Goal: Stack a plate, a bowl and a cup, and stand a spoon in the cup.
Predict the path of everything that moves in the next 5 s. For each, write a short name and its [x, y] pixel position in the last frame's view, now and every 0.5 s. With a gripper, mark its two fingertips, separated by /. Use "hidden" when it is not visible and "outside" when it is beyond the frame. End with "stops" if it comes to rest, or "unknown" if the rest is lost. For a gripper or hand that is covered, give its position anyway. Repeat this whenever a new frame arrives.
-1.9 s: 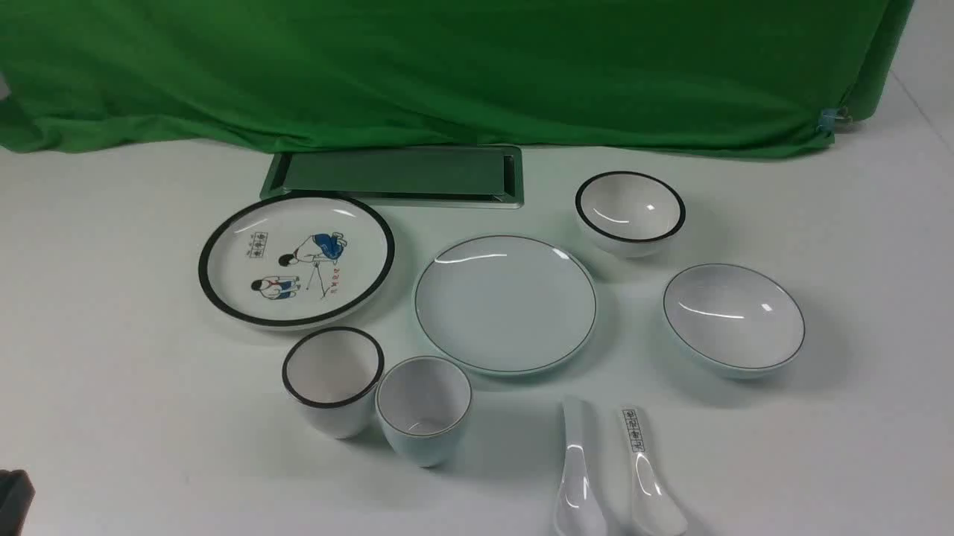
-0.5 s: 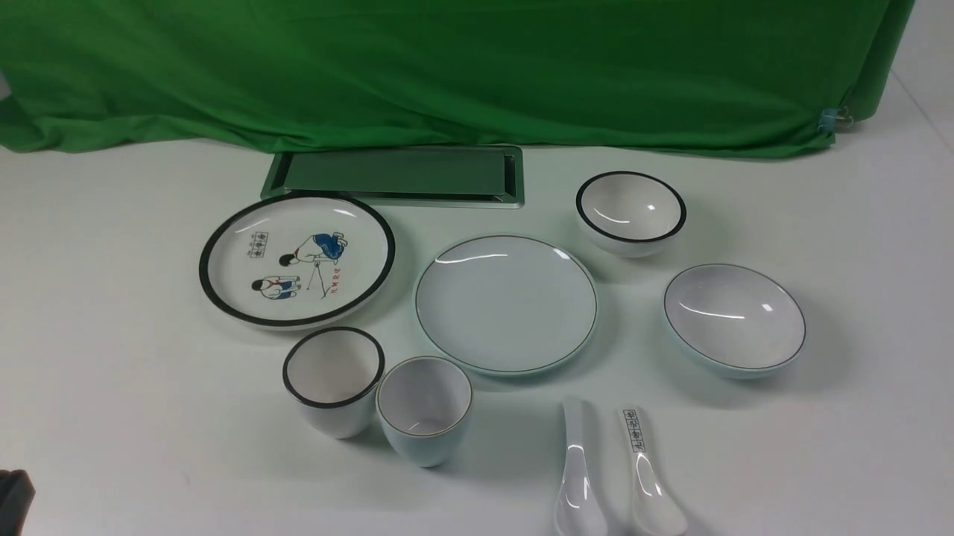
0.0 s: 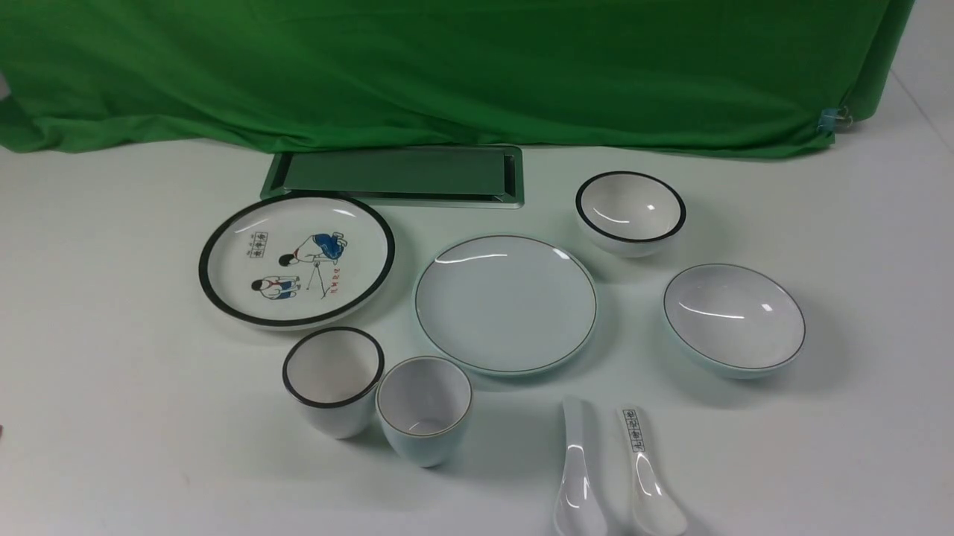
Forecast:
pale blue bowl: [733, 320] [733, 320] [733, 320] [733, 320] [733, 320] [732, 320] [654, 199] [513, 256] [507, 274] stops
robot's left gripper: outside outside outside [173, 323]/[174, 324] [335, 321]/[336, 322] [363, 276]/[365, 276] [356, 273]/[357, 274] [348, 285]/[349, 286] [364, 258]/[365, 259] [393, 333]/[426, 365] [412, 359]/[442, 395]
robot's right gripper: outside outside outside [910, 334]/[912, 333] [788, 281]/[834, 268] [764, 331]/[792, 325] [703, 179]/[710, 177] [557, 230]/[563, 227] [549, 257]/[565, 252] [663, 241]/[697, 214] [712, 200]/[751, 169]

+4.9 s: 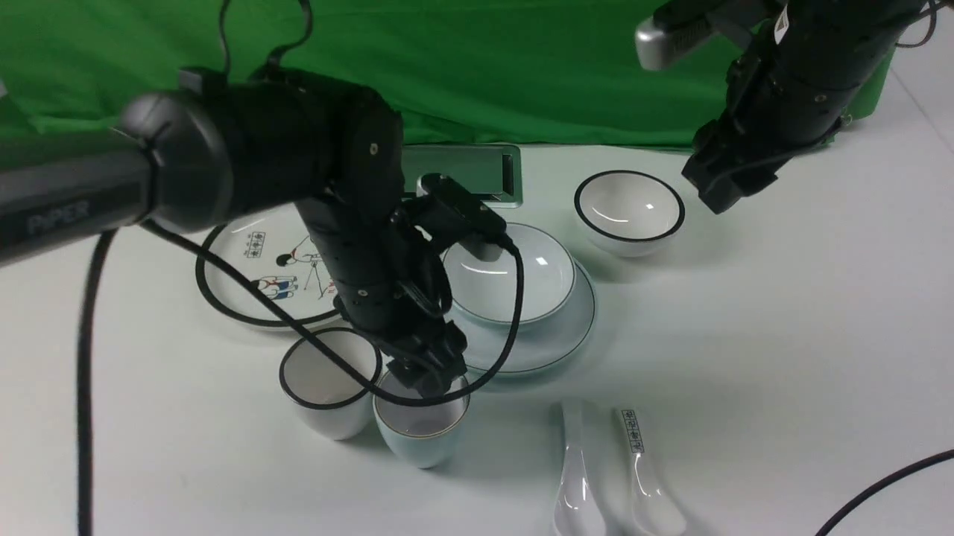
pale blue cup: [425, 411] [444, 393] [528, 213] [520, 249] stops
plain pale blue spoon: [578, 475] [578, 475] [578, 475] [578, 475] [578, 475] [578, 475] [578, 475] [578, 475] [563, 391] [539, 250] [513, 133]
white spoon with printed handle: [650, 476] [650, 476] [650, 476] [650, 476] [650, 476] [650, 476] [650, 476] [650, 476] [659, 475] [673, 474] [686, 472]
robot's left gripper: [406, 353]/[440, 393] [431, 370]/[433, 373] [508, 199]/[511, 201] [501, 233]/[504, 235] [474, 202]/[513, 220] outside [236, 326]/[237, 326] [166, 430]/[166, 430] [161, 427]/[161, 427] [156, 448]/[156, 448] [158, 420]/[158, 420]
robot's right gripper: [711, 199]/[750, 169] [712, 200]/[752, 169] [767, 127]/[816, 93] [767, 209]/[811, 175] [760, 241]/[804, 212] [700, 370]/[730, 342] [562, 397]/[612, 365] [545, 428]/[602, 403] [545, 430]/[588, 414] [537, 331]/[556, 322] [487, 62]/[509, 55]

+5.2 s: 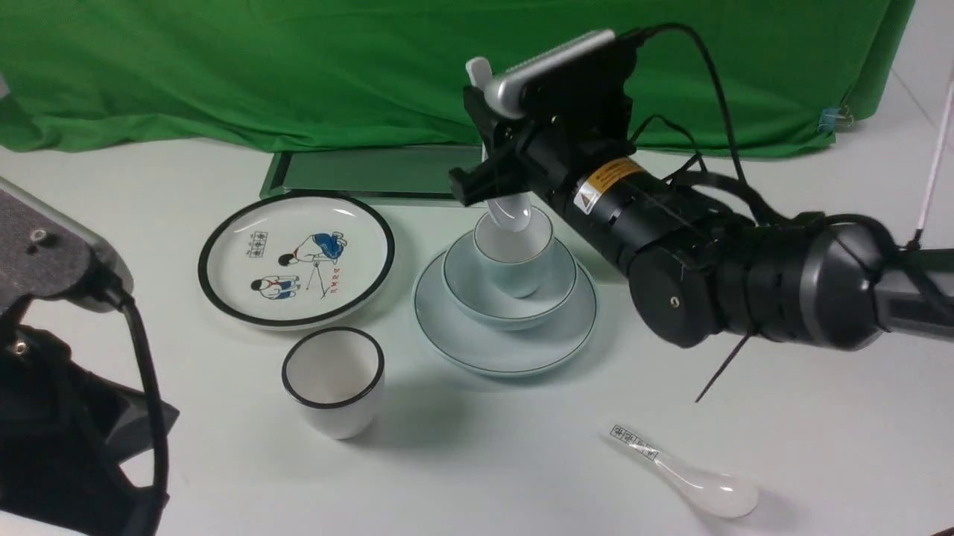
plain pale blue spoon: [499, 149] [495, 176] [492, 203] [489, 220] stops
robot's left gripper: [156, 419]/[156, 419] [156, 402]/[156, 402] [131, 394]/[131, 395] [28, 437]/[28, 437] stops
robot's right gripper: [473, 96]/[493, 86] [466, 165]/[483, 154] [466, 183]/[495, 163] [599, 43]/[600, 42] [834, 127]/[837, 124] [883, 142]/[892, 134] [899, 164]/[901, 162] outside outside outside outside

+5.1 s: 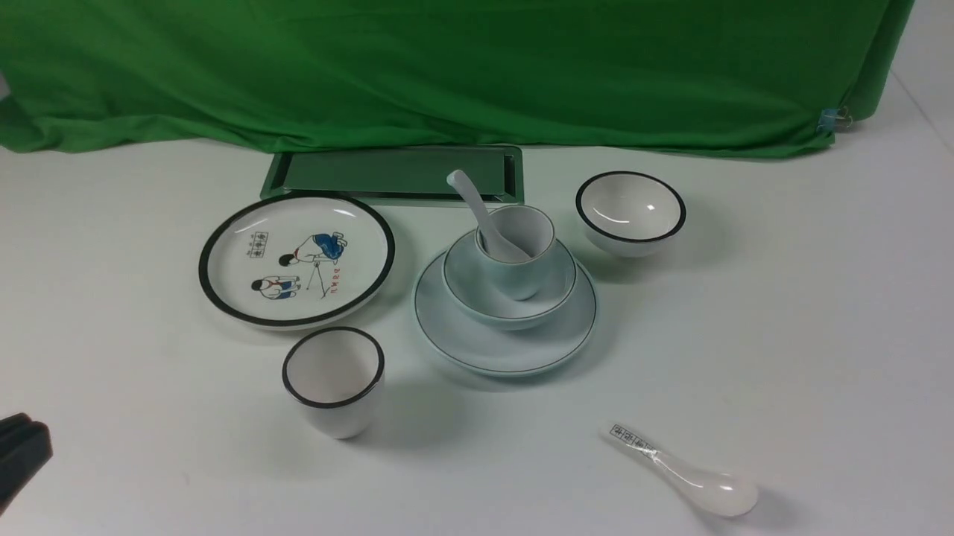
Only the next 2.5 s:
robot's left gripper: [25, 437]/[26, 438] [18, 409]/[19, 409] [26, 485]/[27, 485] stops

